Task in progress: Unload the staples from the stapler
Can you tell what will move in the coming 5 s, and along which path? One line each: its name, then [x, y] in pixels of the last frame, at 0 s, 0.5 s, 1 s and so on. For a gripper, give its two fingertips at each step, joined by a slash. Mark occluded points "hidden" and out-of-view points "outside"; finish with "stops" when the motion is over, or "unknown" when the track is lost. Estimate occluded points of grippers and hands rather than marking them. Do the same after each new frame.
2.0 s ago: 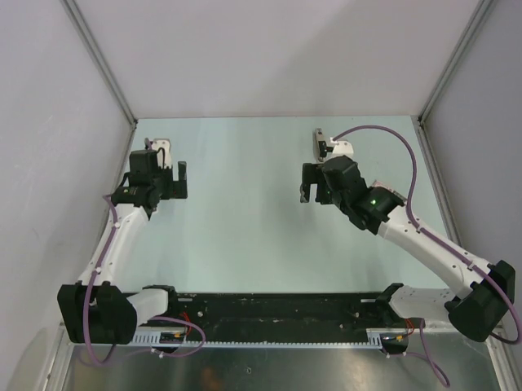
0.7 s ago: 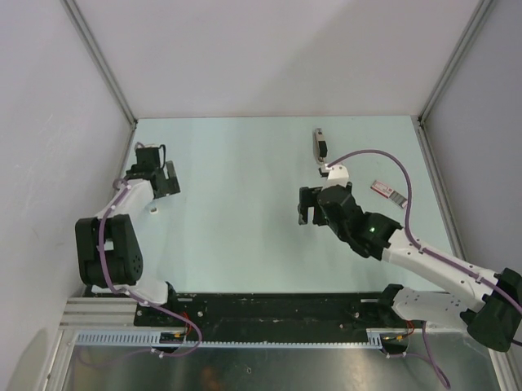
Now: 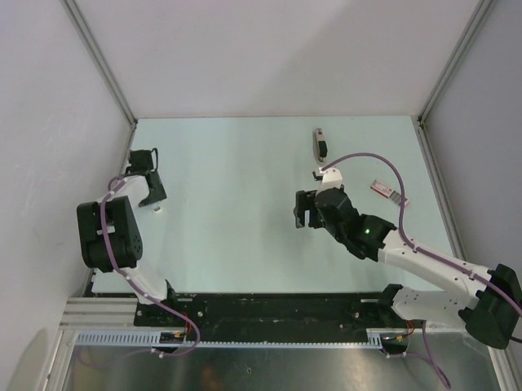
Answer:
light blue stapler: [153, 196] [156, 197] [207, 214] [234, 224] [237, 223] [237, 223] [237, 223] [237, 223] [238, 222] [243, 216] [241, 208]
robot's left gripper: [148, 203]/[159, 199] [154, 204]/[162, 202] [210, 210]/[217, 211] [226, 228]/[234, 229] [232, 223]/[254, 227] [198, 191]/[223, 189] [173, 203]/[200, 200] [173, 208]/[199, 207] [172, 208]/[198, 206] [171, 208]/[197, 206] [194, 204]/[214, 210]
robot's right gripper: [295, 210]/[319, 206] [294, 212]/[317, 207] [293, 215]/[316, 210] [292, 216]/[315, 212] [283, 219]/[306, 215] [264, 225]/[287, 222] [230, 221]/[254, 219] [225, 222]/[245, 220] [234, 227]/[246, 225] [237, 227]/[245, 225] [237, 206]/[245, 207]

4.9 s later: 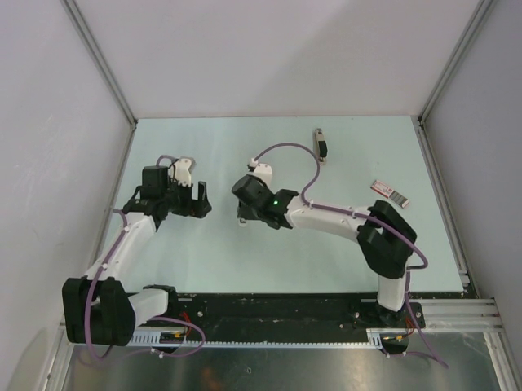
light blue stapler: [244, 209] [229, 203] [223, 202] [222, 205] [221, 209] [220, 212] [222, 213] [224, 212] [227, 205] [231, 194] [230, 187]
robot's left gripper: [188, 203]/[210, 208] [210, 211]/[224, 221] [213, 216]/[223, 225] [218, 222]/[219, 224] [213, 222]/[214, 223] [209, 221]/[209, 222] [203, 213]/[204, 214] [202, 213]/[202, 214] [199, 211]/[199, 212] [217, 212]/[225, 228] [203, 185]/[222, 202]
robot's right gripper: [240, 210]/[248, 210] [229, 205]/[236, 207] [223, 204]/[230, 206] [220, 209]/[227, 212] [219, 215]/[225, 217] [222, 224]/[229, 224] [231, 223]/[238, 222] [231, 234]/[237, 232] [226, 234]/[232, 232] [232, 205]/[239, 205] [234, 200]/[241, 199]

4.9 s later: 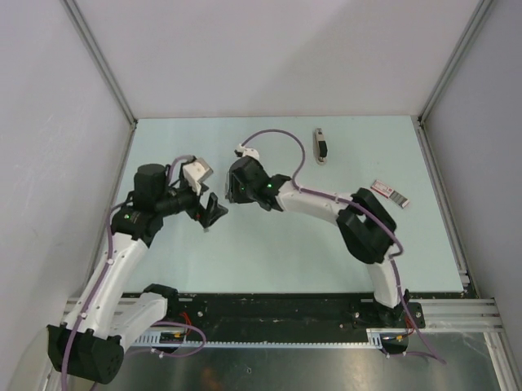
black and beige stapler: [321, 146] [321, 146] [321, 146] [321, 146] [321, 146] [321, 146] [320, 145] [308, 160] [290, 179] [281, 182] [280, 182]
robot's left gripper: [209, 189]/[227, 209] [198, 184]/[218, 199] [194, 184]/[216, 197] [194, 191]/[216, 203] [204, 193]/[225, 207] [206, 197]/[226, 212] [207, 199]/[227, 214] [224, 199]/[242, 215] [257, 201]/[274, 213] [267, 201]/[281, 212] [271, 203]/[279, 210]
robot's right gripper: [231, 196]/[238, 195] [232, 194]/[239, 193] [230, 198]/[247, 195] [266, 171]/[288, 171] [309, 152]/[331, 155] [313, 145]/[334, 146] [320, 150]/[328, 150] [314, 162]/[321, 163] [285, 183]/[292, 185] [281, 188]/[287, 191] [275, 192]/[282, 195]

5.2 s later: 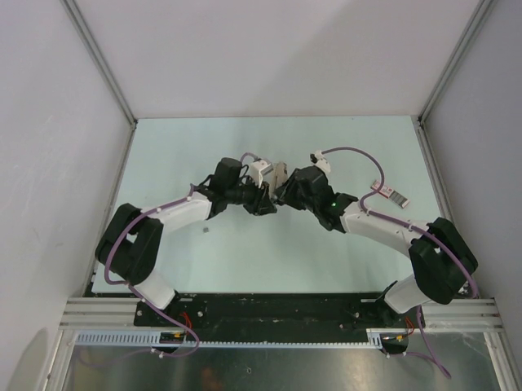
black and beige stapler: [280, 182] [285, 185] [291, 189] [294, 190] [297, 191] [300, 188] [314, 185] [314, 175] hidden [301, 170] [301, 170]
robot's left gripper: [273, 207]/[277, 210] [268, 203]/[268, 203] [268, 198]/[268, 198] [270, 189]/[270, 189] [269, 177]/[269, 177] [268, 177]/[268, 177] [277, 190]/[284, 203] [251, 173]/[262, 183] [243, 179]/[253, 189] [242, 182]/[252, 191] [241, 183]/[251, 192]
robot's right gripper: [276, 192]/[282, 195] [278, 195]/[284, 197] [288, 210]/[294, 211] [297, 220]/[304, 219] [301, 224]/[308, 222] [298, 221]/[305, 220] [318, 179]/[325, 180] [315, 170]/[322, 171] [299, 167]/[306, 167] [297, 170]/[314, 171] [377, 148]/[394, 158]

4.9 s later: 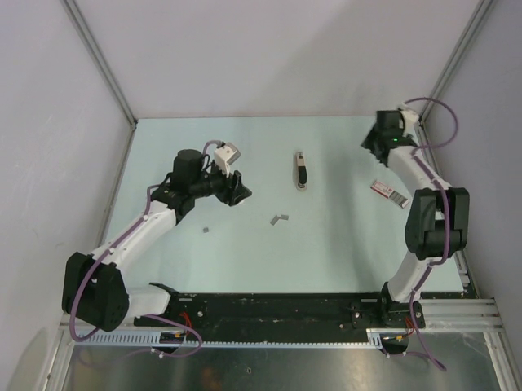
red and white staple box: [390, 194] [390, 194] [390, 194] [390, 194] [390, 195] [381, 207] [351, 231] [341, 252] stops
robot's right gripper: [370, 145]/[387, 155] [397, 167]/[411, 178] [396, 183]/[407, 191] [396, 183]/[406, 191] [393, 188]/[403, 195] [385, 200]/[395, 208] [347, 220]/[358, 227] [328, 235]/[339, 242] [364, 222]/[376, 232] [362, 231]/[375, 242] [348, 230]/[361, 238]

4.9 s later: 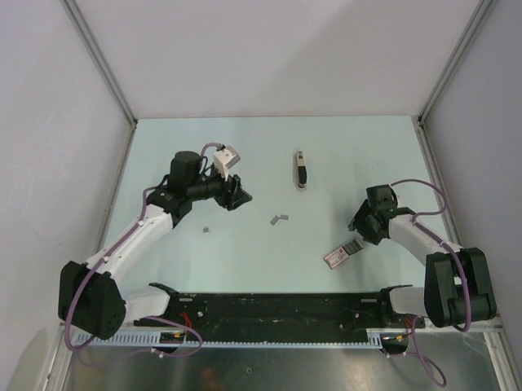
red and white staple box: [343, 253] [334, 256] [323, 257] [310, 253] [296, 250] stops
robot's left gripper: [242, 187]/[252, 197] [241, 186]/[251, 197] [241, 186]/[251, 197] [241, 187]/[250, 198] [241, 187]/[250, 198] [244, 191]/[253, 201] [263, 213]/[271, 224] [271, 211]/[280, 223] [272, 211]/[281, 223] [275, 212]/[281, 220] [277, 216]/[279, 218]
robot's right gripper: [350, 230]/[363, 238] [343, 248]/[356, 255] [332, 261]/[345, 269] [318, 248]/[331, 255] [303, 242]/[316, 248] [303, 245]/[317, 251] [318, 231]/[333, 239] [327, 224]/[342, 232] stops

